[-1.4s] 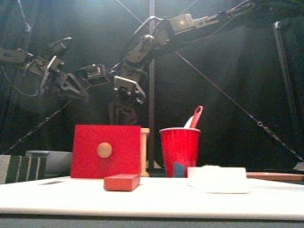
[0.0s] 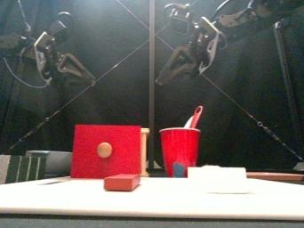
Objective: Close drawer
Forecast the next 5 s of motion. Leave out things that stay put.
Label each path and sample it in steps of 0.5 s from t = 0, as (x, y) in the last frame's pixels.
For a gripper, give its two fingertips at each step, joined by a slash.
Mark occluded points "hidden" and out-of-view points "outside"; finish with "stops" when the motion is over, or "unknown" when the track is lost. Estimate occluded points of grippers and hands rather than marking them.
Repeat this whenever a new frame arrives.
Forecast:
left gripper: (95, 82)/(92, 85) (92, 77)/(90, 80) (90, 72)/(88, 75) (89, 71)/(87, 75) (89, 72)/(87, 75) (89, 72)/(87, 75) (89, 72)/(87, 75) (89, 72)/(87, 75) (89, 73)/(87, 76) (96, 79)/(93, 82) (105, 88)/(101, 90)
right gripper: (156, 81)/(159, 84) (173, 70)/(176, 73) (190, 58)/(193, 61) (194, 56)/(196, 60) (194, 57)/(197, 61) (194, 57)/(197, 61) (194, 57)/(197, 61) (194, 57)/(197, 61) (196, 61)/(198, 65) (182, 70)/(184, 74) (163, 81)/(166, 84)

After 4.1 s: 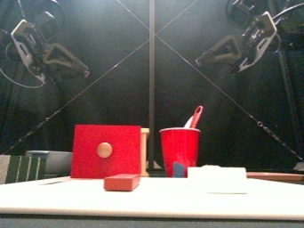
left gripper: (89, 73)/(86, 76) (98, 81)/(95, 84) (106, 90)/(103, 92) (112, 108)/(109, 110) (117, 129)/(114, 130) (120, 142)/(117, 143) (120, 143)/(116, 144) (120, 143)/(116, 144) (120, 143)/(116, 144) (121, 143)/(117, 144) (123, 140)/(119, 141)
right gripper: (196, 62)/(199, 66) (178, 72)/(180, 76) (159, 83)/(162, 86) (142, 97)/(145, 100) (125, 113)/(128, 115) (109, 131)/(113, 133) (95, 154)/(99, 155) (98, 160)/(102, 161) (100, 158)/(103, 159) (96, 158)/(100, 160) (94, 159)/(98, 160)

